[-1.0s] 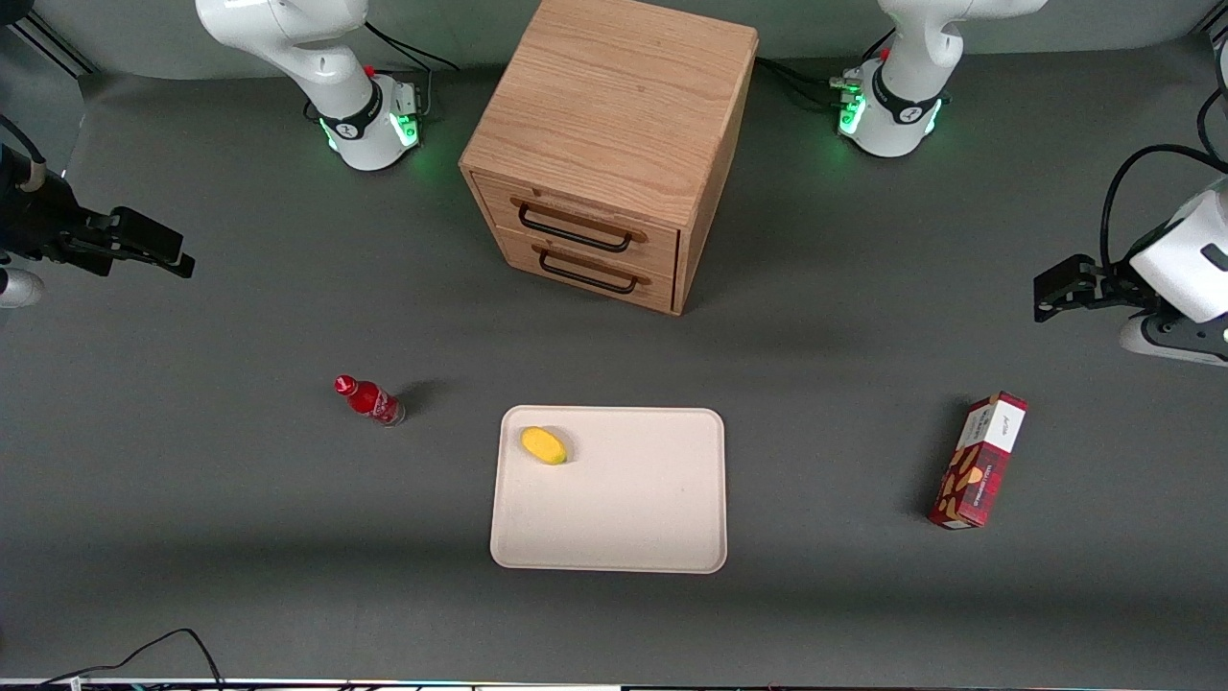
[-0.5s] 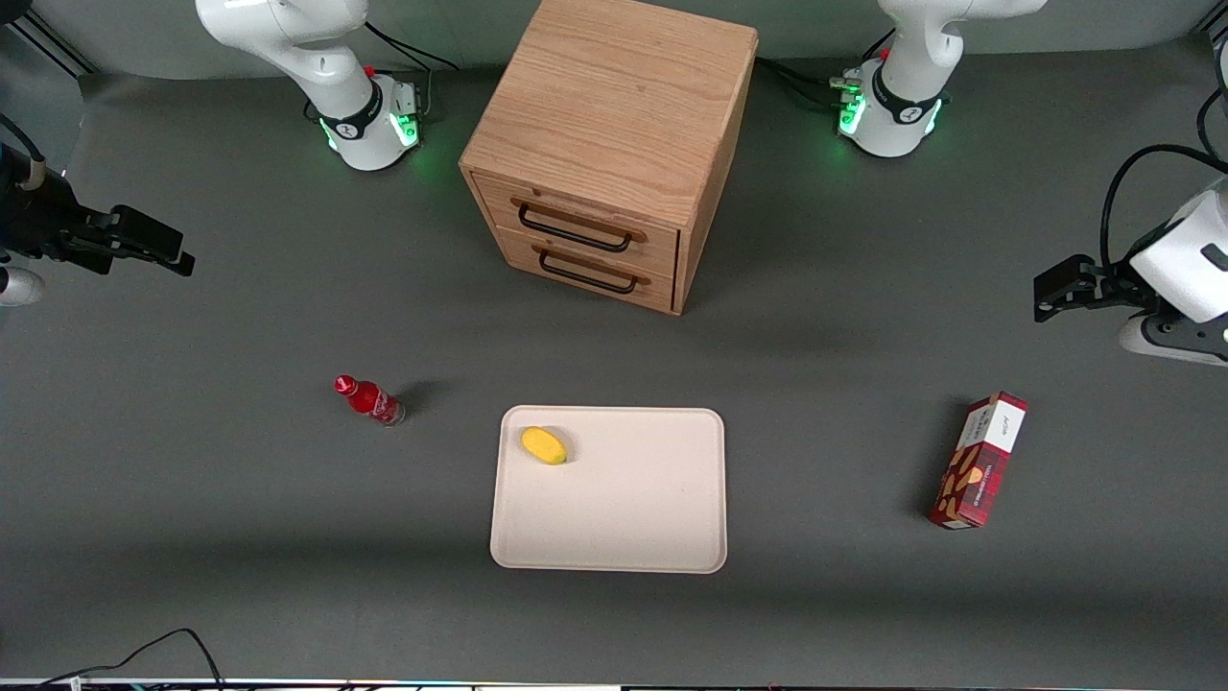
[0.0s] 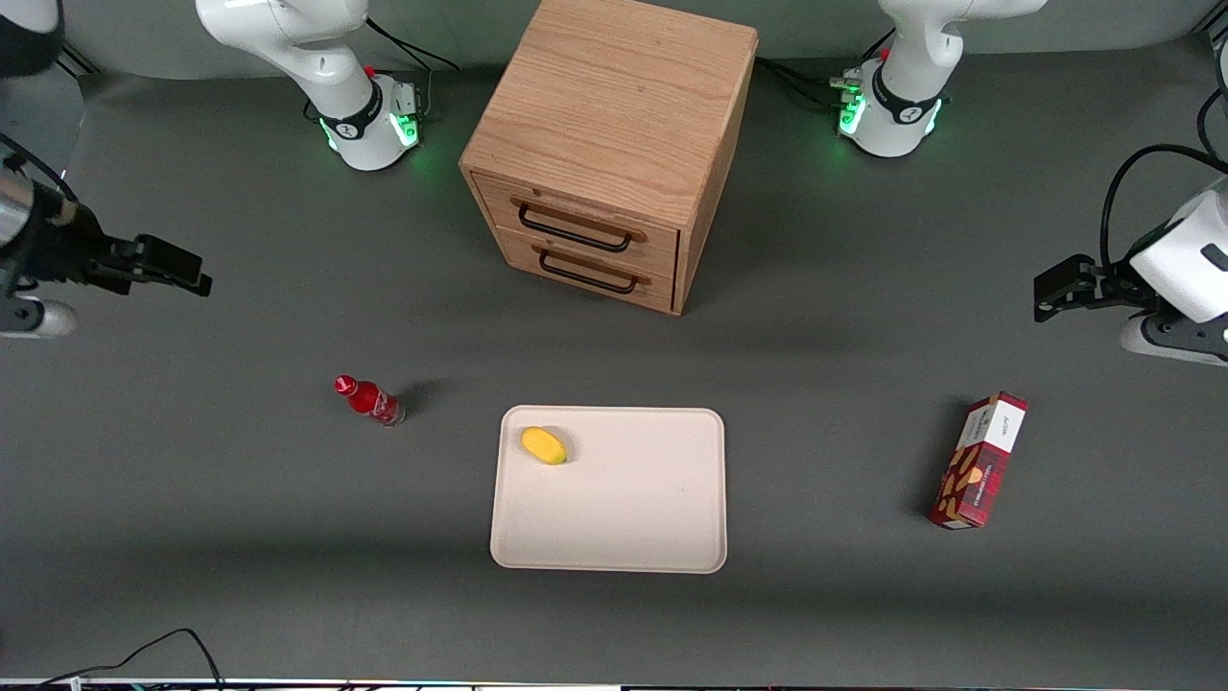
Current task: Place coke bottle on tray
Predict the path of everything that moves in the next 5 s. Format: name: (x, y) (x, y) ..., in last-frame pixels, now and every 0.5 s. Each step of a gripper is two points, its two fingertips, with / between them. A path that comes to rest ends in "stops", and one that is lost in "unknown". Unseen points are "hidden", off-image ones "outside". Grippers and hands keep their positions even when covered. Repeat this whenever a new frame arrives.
red coke bottle: (370, 401) (370, 401) (370, 401) (370, 401) (370, 401) (370, 401) (361, 399) (291, 357) (283, 350) (355, 388) (442, 458)
gripper: (132, 286)/(206, 288) (200, 355)/(266, 357) (275, 378)/(333, 378) (314, 381)/(366, 380) (324, 382)/(368, 381) (339, 383)/(357, 383) (329, 381)/(348, 380) (248, 334)/(272, 333) (195, 296)/(222, 295) (331, 365)/(357, 360) (404, 446)/(428, 440)

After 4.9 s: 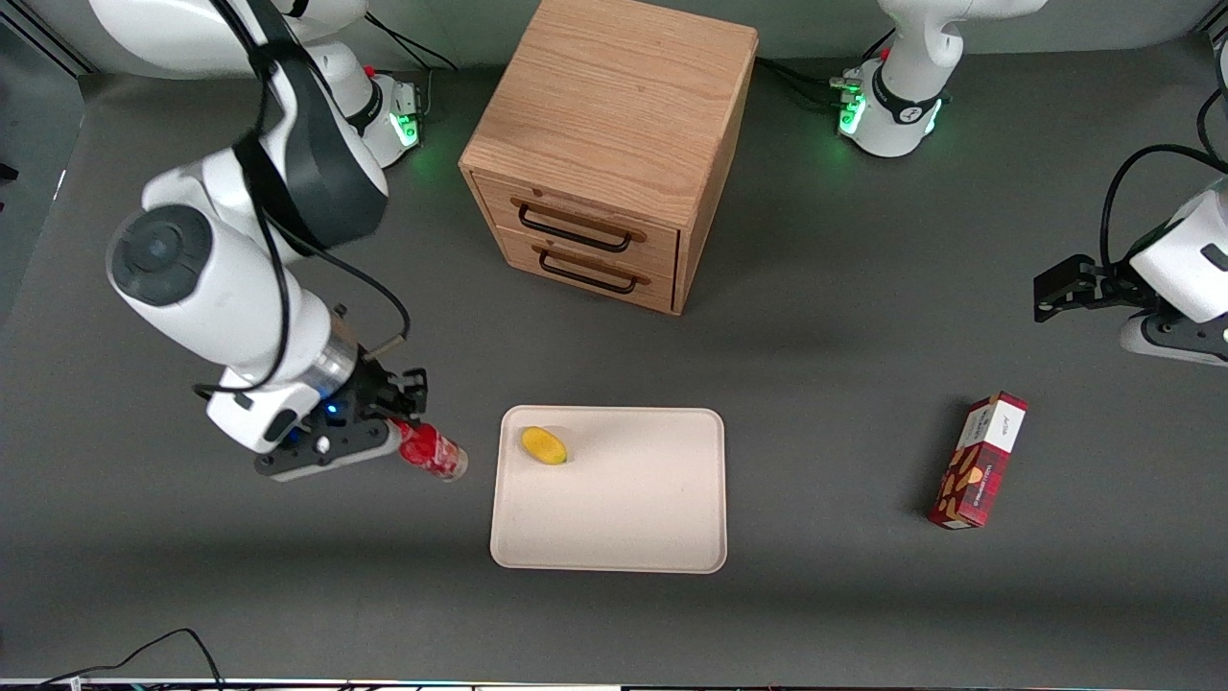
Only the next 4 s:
red coke bottle: (430, 449) (483, 489) (505, 504) (516, 517) (516, 528) stops
gripper: (390, 428)/(414, 421) (452, 473)/(475, 466) (482, 483)/(503, 476) (491, 501)/(512, 494) (488, 509)/(511, 501) (467, 515)/(524, 497) (379, 465)/(446, 451) (209, 325)/(284, 320) (118, 244)/(195, 243)

